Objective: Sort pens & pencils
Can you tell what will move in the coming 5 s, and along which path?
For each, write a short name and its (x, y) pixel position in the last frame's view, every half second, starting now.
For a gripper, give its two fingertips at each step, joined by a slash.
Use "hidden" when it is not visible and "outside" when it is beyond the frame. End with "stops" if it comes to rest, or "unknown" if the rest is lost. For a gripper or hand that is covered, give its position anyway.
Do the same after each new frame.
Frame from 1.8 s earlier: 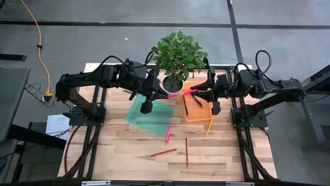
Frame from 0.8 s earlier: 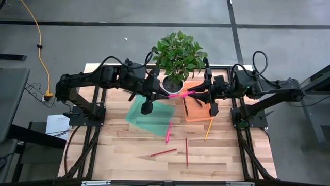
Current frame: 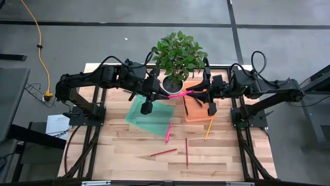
pink pen: (170, 97) (171, 97) (171, 97) (172, 96) (171, 96) (165, 104) (158, 117) (151, 125) stops
pink pen cap: (186, 93) (186, 93) (183, 94) (181, 94) (180, 94) (179, 94) (179, 94) (180, 95) (183, 94) (192, 90) (196, 96)
robot's left gripper: (169, 97)/(169, 98) (170, 97)/(170, 98) (170, 97)/(170, 98) (170, 97)/(170, 98) (173, 95)/(173, 96) (174, 95)/(174, 95) (172, 95)/(172, 95) (167, 99)/(167, 99) (167, 99)/(167, 99) (157, 94)/(157, 95) (150, 94)/(150, 94)
robot's right gripper: (186, 93)/(186, 91) (186, 93)/(185, 90) (182, 94)/(182, 92) (179, 95)/(179, 92) (179, 95)/(179, 93) (179, 95)/(178, 92) (179, 95)/(179, 92) (179, 96)/(179, 93) (183, 94)/(183, 91) (190, 90)/(190, 88) (194, 91)/(194, 88)

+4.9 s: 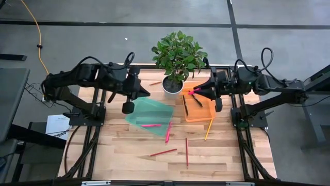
pink pen cap: (194, 91) (205, 115) (208, 109) stops
robot's left gripper: (150, 94)/(150, 94) (148, 98)/(148, 99) (147, 110)/(147, 111) (149, 122)/(149, 122) (148, 120)/(148, 121) (152, 123)/(152, 123) (155, 122)/(155, 123) (155, 120)/(154, 124) (156, 123)/(155, 126) stops
robot's right gripper: (193, 91)/(193, 89) (199, 93)/(199, 89) (201, 96)/(201, 93) (200, 96)/(201, 93) (199, 96)/(200, 93) (196, 98)/(197, 94) stops

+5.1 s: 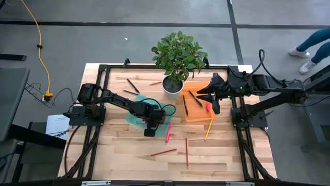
pink pen: (152, 123) hidden hidden (175, 104) (178, 106) (184, 107) (188, 106) (192, 105) stops
robot's left gripper: (155, 124)/(155, 124) (159, 120)/(159, 120) (170, 111)/(170, 111) (178, 104)/(178, 105) (183, 106)/(183, 107) (188, 107)/(188, 108) (194, 105)/(194, 106) (199, 105)/(199, 105) (199, 102)/(199, 103) (199, 103)/(199, 103) (200, 103)/(200, 106)

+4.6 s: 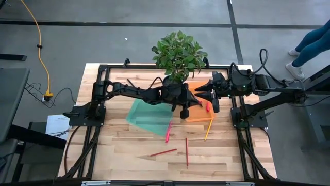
pink pen: (193, 103) (194, 105) (194, 109) (194, 112) (195, 112) hidden hidden hidden hidden hidden hidden
robot's left gripper: (199, 103)/(199, 104) (200, 103)/(200, 106) (193, 113)/(192, 116) (176, 104)/(175, 108) (153, 108)/(152, 112) (131, 107)/(131, 110) (125, 109)/(125, 112) (126, 108)/(126, 111) (128, 96)/(128, 99) (129, 82)/(129, 85) (127, 83)/(127, 85)
robot's right gripper: (194, 94)/(194, 91) (194, 94)/(194, 90) (194, 94)/(194, 91) (206, 92)/(206, 88) (202, 100)/(202, 98) (184, 106)/(184, 103) (174, 117)/(175, 114) (171, 122)/(172, 119) stops

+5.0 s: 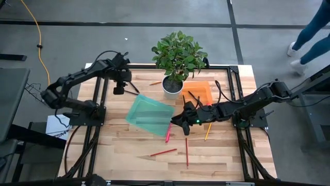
robot's left gripper: (127, 83)/(127, 85) (131, 83)/(130, 86) (133, 84)/(132, 86) (134, 86)/(132, 88) (135, 85)/(133, 87) (135, 85)/(133, 87) (135, 87)/(133, 89) (135, 87)/(134, 88) (137, 85)/(136, 87) (136, 86)/(134, 89) (135, 88)/(134, 89)

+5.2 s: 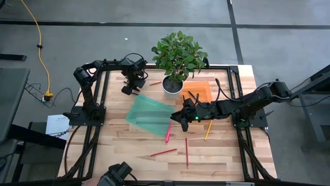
black pen: (131, 86) (132, 85) (132, 83) (129, 80) (135, 89) (141, 98) (148, 102) (155, 102) (160, 103) (164, 104) (167, 105)
robot's left gripper: (135, 88)/(134, 89) (135, 86)/(135, 87) (136, 85)/(135, 85) (134, 81)/(134, 82) (134, 83)/(134, 84) (145, 98)/(144, 99) (155, 99)/(155, 100) (165, 104)/(164, 106) (167, 104)/(167, 105) (172, 106)/(172, 108) (175, 106)/(175, 107)
robot's right gripper: (170, 118)/(171, 115) (170, 118)/(171, 115) (171, 116)/(172, 113) (171, 115)/(172, 112) (174, 107)/(175, 105) (178, 104)/(178, 102) (179, 105)/(179, 102) (179, 106)/(179, 103) (178, 109)/(178, 105) (178, 106)/(177, 100) (178, 107)/(177, 101)

